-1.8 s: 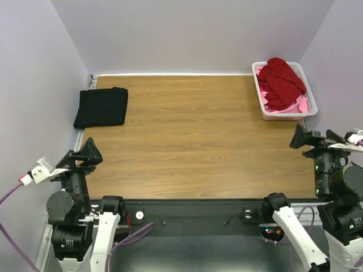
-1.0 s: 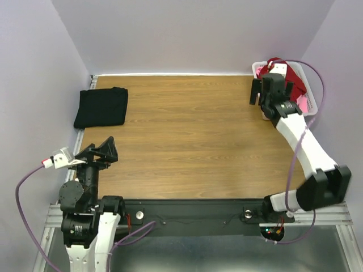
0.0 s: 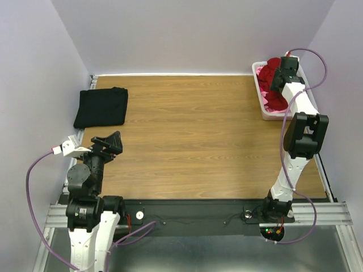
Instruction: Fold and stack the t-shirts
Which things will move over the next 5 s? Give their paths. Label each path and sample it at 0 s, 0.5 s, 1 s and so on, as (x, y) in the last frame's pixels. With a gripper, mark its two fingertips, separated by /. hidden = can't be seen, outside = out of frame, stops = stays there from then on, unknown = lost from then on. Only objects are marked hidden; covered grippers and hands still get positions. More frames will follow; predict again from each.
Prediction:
red t-shirt: (281, 84) (281, 84) (280, 84) (232, 99) (177, 116) (149, 130) (161, 141) (173, 151) stops
robot's left gripper: (102, 138)/(118, 129) (102, 138)/(119, 129) (102, 138)/(119, 129) (103, 138)/(119, 130) (103, 138)/(120, 130) (106, 139)/(122, 131) (123, 143)/(138, 133) (125, 147)/(140, 137) (128, 149)/(143, 139) (137, 145)/(151, 139) (156, 133)/(170, 134)
robot's right gripper: (276, 87)/(282, 89) (278, 93)/(280, 93) (281, 83)/(281, 83) (237, 63)/(237, 63) (182, 60)/(182, 60) (213, 127)/(215, 127) (193, 129)/(204, 125) (167, 165)/(175, 155) (171, 154)/(172, 153) (185, 134)/(185, 134) (196, 128)/(201, 126)

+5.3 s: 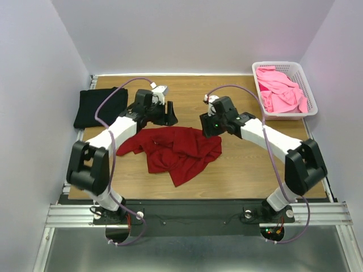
red t-shirt: (175, 150) (175, 150) (176, 150) (178, 151) (178, 151) (178, 150) (178, 147) (177, 140) (174, 139) (169, 128) (166, 120)
robot's left gripper: (167, 119)/(178, 121) (170, 128)/(180, 129) (172, 128)/(183, 130) (180, 128)/(191, 130) (184, 131)/(193, 133) (189, 130)/(190, 131) (190, 110)/(190, 110) (180, 80)/(180, 80) (175, 79)/(175, 79) (145, 65)/(145, 65) (109, 59)/(109, 59)
robot's right gripper: (204, 133)/(214, 128) (190, 137)/(200, 133) (201, 143)/(203, 143) (204, 146)/(206, 146) (203, 146)/(206, 145) (203, 146)/(206, 145) (201, 138)/(211, 135) (200, 146)/(212, 143) (203, 159)/(215, 157) (209, 143)/(209, 143) (225, 100)/(225, 100)

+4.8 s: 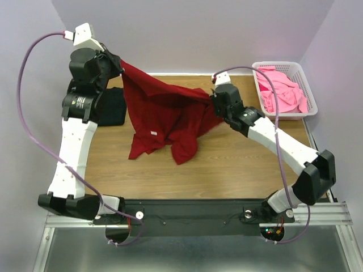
red t-shirt: (166, 113) (166, 130) (168, 135) (168, 135) (168, 135) (168, 135) (169, 131) (168, 112) (164, 82) (167, 87) (174, 91)
robot's left gripper: (118, 56)/(118, 56) (106, 98)/(106, 98) (107, 119)/(107, 119) (108, 120)/(108, 120) (109, 120)/(109, 120) (109, 120)/(109, 120) (108, 118)/(108, 118) (94, 49)/(94, 49) (68, 6)/(68, 6) (46, 6)/(46, 6) outside
robot's right gripper: (221, 102)/(221, 102) (219, 140)/(225, 137) (224, 145)/(233, 145) (217, 149)/(225, 151) (213, 146)/(220, 147) (215, 146)/(220, 147) (222, 144)/(222, 144) (249, 69)/(249, 69) (275, 38)/(275, 38) (299, 33)/(299, 33) (272, 26)/(272, 26)

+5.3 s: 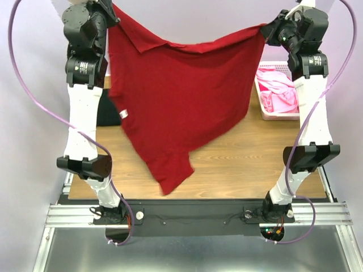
red t-shirt: (178, 94) (183, 71) (180, 105) (179, 129) (179, 129) (178, 127) (178, 126) (178, 130) (178, 127) stops
robot's left gripper: outside outside (121, 126)/(121, 126) (122, 145)/(122, 145) (120, 149)/(120, 149) (110, 145)/(110, 145) (97, 143)/(97, 143) (97, 148)/(97, 148) (106, 136)/(106, 136) (111, 132)/(111, 132) (111, 131)/(111, 131)
robot's right gripper: (264, 25)/(264, 25) (279, 23)/(279, 23) (250, 113)/(250, 113) (239, 148)/(239, 148) (239, 159)/(239, 159) (245, 155)/(245, 155) (252, 159)/(252, 159) (251, 170)/(251, 170) (250, 159)/(250, 159) (248, 154)/(248, 154) (246, 151)/(246, 151)

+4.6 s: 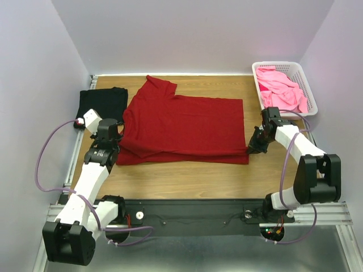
robot's left gripper: (111, 133)/(111, 133) (113, 131)/(113, 131) (120, 123)/(120, 123) (127, 115)/(127, 115) (137, 108)/(140, 107) (115, 114)/(129, 108) (104, 155)/(116, 146) (106, 153)/(118, 143) (110, 155)/(122, 146) (113, 154)/(120, 148) (115, 148)/(116, 148)
robot's right gripper: (247, 152)/(247, 152) (245, 151)/(245, 151) (245, 149)/(245, 149) (244, 150)/(245, 150) (243, 150)/(247, 152) (236, 139)/(246, 143) (239, 155)/(250, 160) (239, 155)/(249, 160) (238, 158)/(247, 163) (238, 157)/(247, 162) (242, 159)/(242, 159)

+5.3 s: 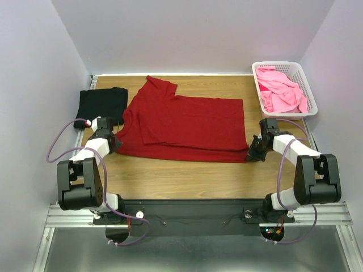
robot's left gripper: (113, 149)/(114, 148) (116, 153)/(118, 152) (103, 150)/(115, 140) (121, 144)/(132, 137) (123, 148)/(131, 143) (115, 153)/(122, 147) stops
robot's right gripper: (248, 159)/(248, 159) (253, 161)/(254, 161) (253, 141)/(261, 145) (235, 141)/(241, 143) (172, 140)/(179, 133) (147, 145)/(152, 138) (148, 148)/(151, 143) (151, 144)/(152, 144) (159, 133)/(160, 132) (169, 127)/(169, 127) (178, 126)/(185, 123)

